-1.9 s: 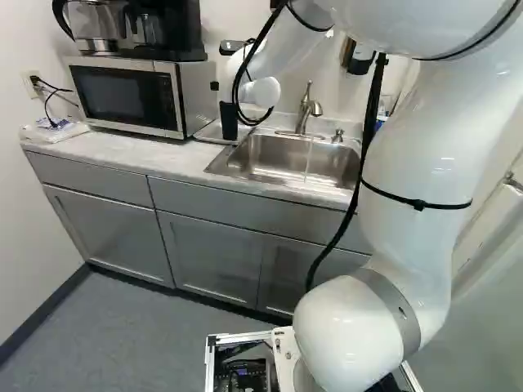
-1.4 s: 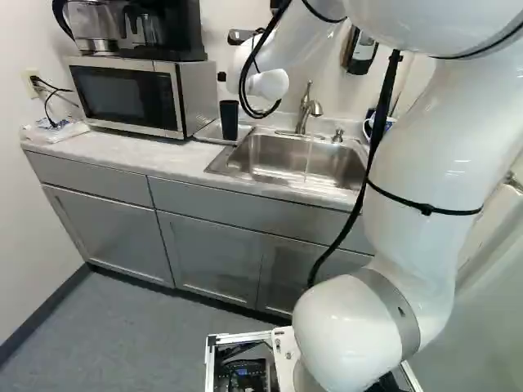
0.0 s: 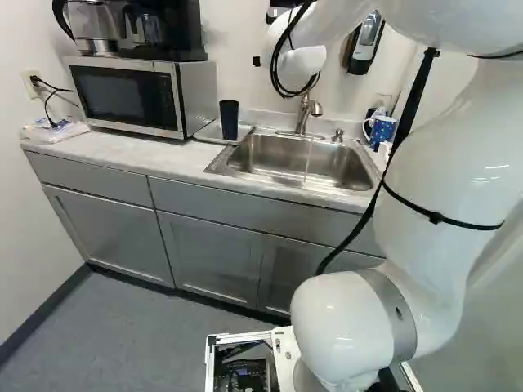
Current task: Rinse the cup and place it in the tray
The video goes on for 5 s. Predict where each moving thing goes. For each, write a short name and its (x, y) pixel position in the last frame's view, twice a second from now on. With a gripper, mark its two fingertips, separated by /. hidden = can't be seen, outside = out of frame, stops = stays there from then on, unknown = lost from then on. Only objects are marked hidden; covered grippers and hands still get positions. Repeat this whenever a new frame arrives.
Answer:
robot gripper: (262, 65)/(297, 69) (268, 69)/(302, 73) (274, 73)/(308, 77) (280, 77)/(314, 81) (279, 78)/(313, 82) (278, 80)/(312, 84) (278, 82)/(313, 86) (278, 84)/(314, 88) (283, 87)/(320, 91) (292, 93)/(330, 97) (298, 108)/(336, 112)

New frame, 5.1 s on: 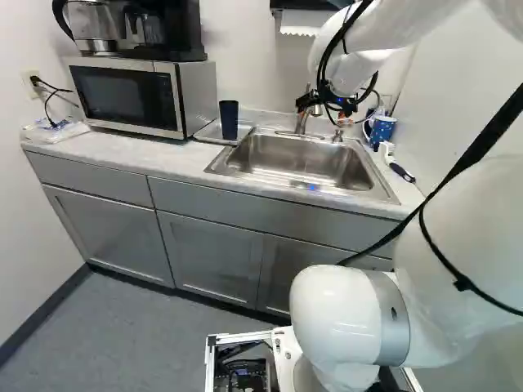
robot gripper: (299, 112)/(337, 115) (298, 120)/(337, 124) (298, 128)/(337, 132) (299, 126)/(339, 130) (299, 116)/(339, 120) (297, 108)/(335, 112) (295, 98)/(331, 102) (291, 87)/(327, 92) (285, 80)/(320, 85) (280, 79)/(315, 84) (276, 80)/(311, 85)

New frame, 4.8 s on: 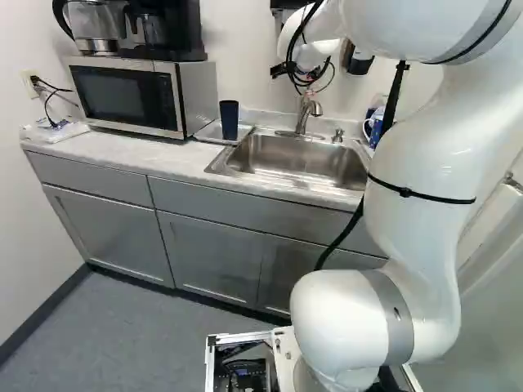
robot gripper: (276, 79)/(311, 84) (275, 81)/(311, 86) (275, 83)/(311, 88) (281, 83)/(317, 89) (288, 83)/(323, 89) (294, 92)/(330, 97) (298, 108)/(336, 113) (298, 125)/(338, 128) (298, 134)/(339, 136) stops

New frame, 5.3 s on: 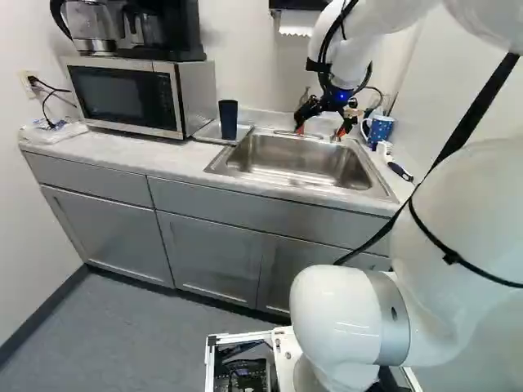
metal faucet lever: (306, 94) (310, 93) (315, 91) (304, 90) (291, 88) (281, 86) stops

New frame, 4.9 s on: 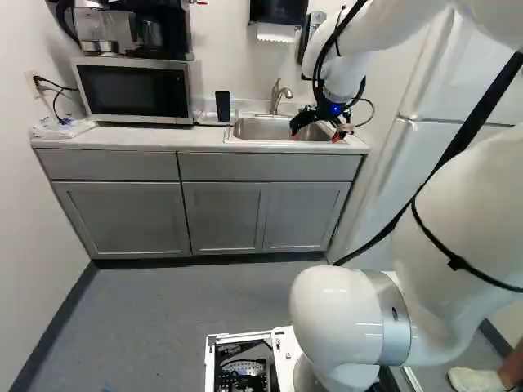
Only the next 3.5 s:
robot gripper: (295, 140)/(334, 142) (290, 146)/(329, 148) (284, 152)/(323, 155) (279, 160)/(319, 163) (276, 166)/(316, 168) (273, 171)/(314, 173) (270, 175)/(313, 177) (268, 178)/(312, 179)

